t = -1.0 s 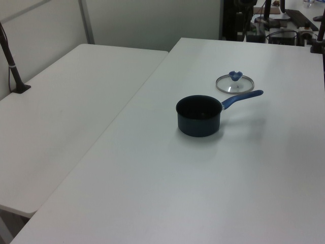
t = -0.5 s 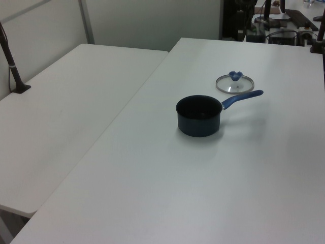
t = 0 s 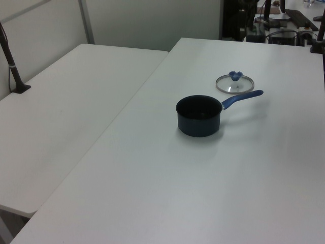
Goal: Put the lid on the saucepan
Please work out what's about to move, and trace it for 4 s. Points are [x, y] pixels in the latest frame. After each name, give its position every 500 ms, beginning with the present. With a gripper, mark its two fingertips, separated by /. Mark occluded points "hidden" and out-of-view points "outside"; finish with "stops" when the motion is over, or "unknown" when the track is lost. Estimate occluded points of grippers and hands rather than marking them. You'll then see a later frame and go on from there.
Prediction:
glass lid with blue knob: [235, 83] [235, 83] [235, 83] [235, 83] [236, 76] [216, 71] [202, 96] [198, 105] [198, 106]
gripper: [250, 27]/[243, 37] [247, 46]/[240, 56] [243, 61]/[239, 72] [236, 73]/[234, 82] [237, 67]/[235, 74] [219, 60]/[216, 67] [202, 86]/[200, 95] [199, 94]/[196, 103] [198, 91]/[195, 105]

